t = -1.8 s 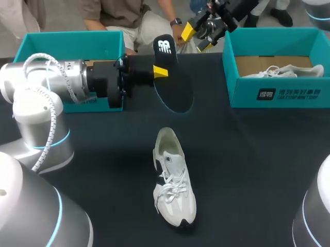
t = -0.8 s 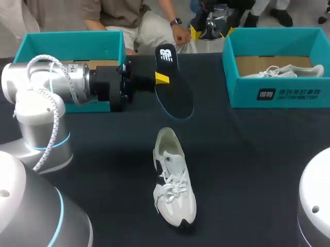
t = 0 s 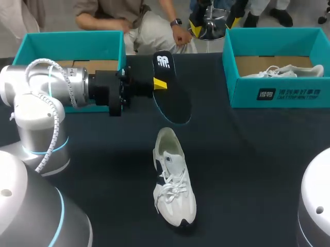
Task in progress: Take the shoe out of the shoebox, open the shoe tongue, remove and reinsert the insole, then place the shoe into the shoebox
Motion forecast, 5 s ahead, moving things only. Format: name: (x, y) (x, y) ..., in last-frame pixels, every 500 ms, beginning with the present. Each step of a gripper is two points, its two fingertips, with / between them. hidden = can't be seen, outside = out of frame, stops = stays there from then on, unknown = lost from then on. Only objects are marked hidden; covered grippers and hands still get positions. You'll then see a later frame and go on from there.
black and blue insole: (171, 89) (172, 90) (172, 90) (171, 88) (170, 86) (167, 80) (167, 78) (165, 73) (164, 72) (163, 72) (162, 71)
left gripper: (167, 86)/(166, 88) (168, 87)/(167, 89) (168, 87)/(167, 89) (167, 85)/(166, 88) (167, 82)/(165, 86) (163, 79)/(164, 83) (163, 77)/(164, 81) (162, 76)/(162, 79) (161, 77)/(161, 78) (159, 77)/(160, 77) (158, 75)/(159, 74)

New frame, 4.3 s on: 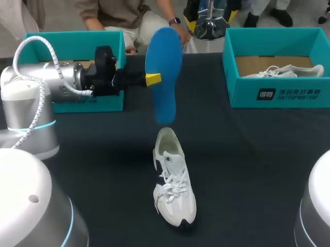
black and blue insole: (164, 72) (162, 72) (161, 71) (160, 72) (160, 74) (160, 73) (160, 73) (160, 73) (160, 73) (156, 70) (151, 66)
left gripper: (160, 77)/(161, 78) (159, 76)/(159, 75) (157, 74)/(158, 72) (157, 73)/(157, 70) (157, 71)/(157, 68) (157, 69)/(158, 66) (157, 68)/(158, 65) (157, 68)/(158, 65) (157, 68)/(158, 65) (153, 69)/(153, 67) (147, 70)/(148, 70)
right gripper: (193, 33)/(226, 24) (193, 33)/(226, 24) (193, 33)/(226, 24) (193, 33)/(226, 24) (193, 33)/(226, 24) (193, 33)/(226, 24) (191, 32)/(225, 23) (188, 32)/(223, 23) (185, 31)/(222, 22) stops

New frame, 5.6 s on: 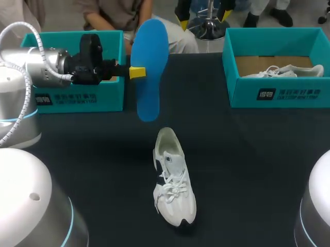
black and blue insole: (150, 67) (150, 61) (141, 68) (138, 74) (137, 80) (133, 81) (129, 82) (132, 92) (136, 81) (140, 72) (140, 72)
left gripper: (145, 72)/(146, 72) (145, 67)/(146, 67) (138, 74)/(138, 76) (136, 76)/(135, 80) (135, 77)/(134, 82) (131, 76)/(129, 80) (127, 75)/(125, 78) (130, 86)/(128, 89) (134, 78)/(133, 80) (138, 68)/(136, 71) (138, 68)/(136, 71)

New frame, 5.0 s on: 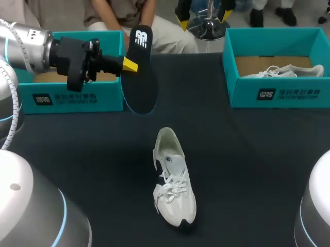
right gripper: (185, 31)/(221, 22) (178, 24)/(215, 25) (186, 17)/(213, 34) (185, 17)/(211, 35) (184, 16)/(206, 36) (181, 16)/(197, 41) (189, 31)/(202, 55) (190, 47)/(200, 71) (178, 50)/(187, 73) (156, 52)/(166, 75) (141, 54)/(152, 77)

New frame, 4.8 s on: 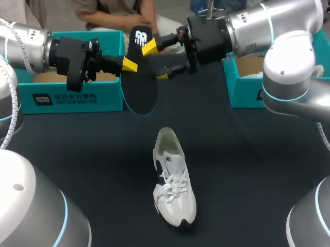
black and blue insole: (140, 72) (140, 72) (140, 72) (140, 72) (144, 73) (156, 73) (168, 71) (173, 69) stops
left gripper: (138, 68)/(136, 71) (138, 68)/(136, 71) (138, 68)/(136, 71) (138, 68)/(136, 71) (136, 64)/(134, 75) (133, 59)/(127, 85) (130, 62)/(122, 91) (127, 66)/(116, 96) (121, 72)/(108, 103) (116, 75)/(100, 106) (113, 77)/(92, 106)
right gripper: (143, 52)/(154, 76) (138, 56)/(149, 78) (139, 61)/(147, 75) (141, 65)/(144, 72) (146, 68)/(147, 72) (158, 69)/(160, 72) (169, 67)/(171, 70) (174, 66)/(176, 69) stops

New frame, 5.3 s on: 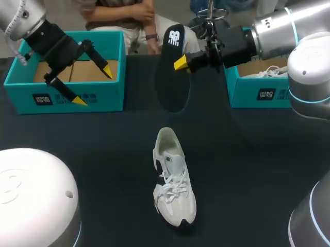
black and blue insole: (173, 69) (173, 69) (173, 69) (173, 69) (176, 71) (180, 74) (182, 82) (183, 90) (182, 91) (181, 95) (178, 99)
left gripper: (112, 79)/(88, 105) (109, 87)/(88, 111) (96, 94)/(77, 115) (90, 95)/(70, 116) stops
right gripper: (174, 66)/(176, 69) (174, 66)/(176, 69) (174, 66)/(176, 69) (174, 66)/(176, 69) (177, 68)/(180, 71) (180, 72)/(183, 75) (183, 82)/(185, 84) (184, 90)/(186, 93) (183, 91)/(185, 94) (182, 95)/(184, 97) (180, 99)/(182, 101)

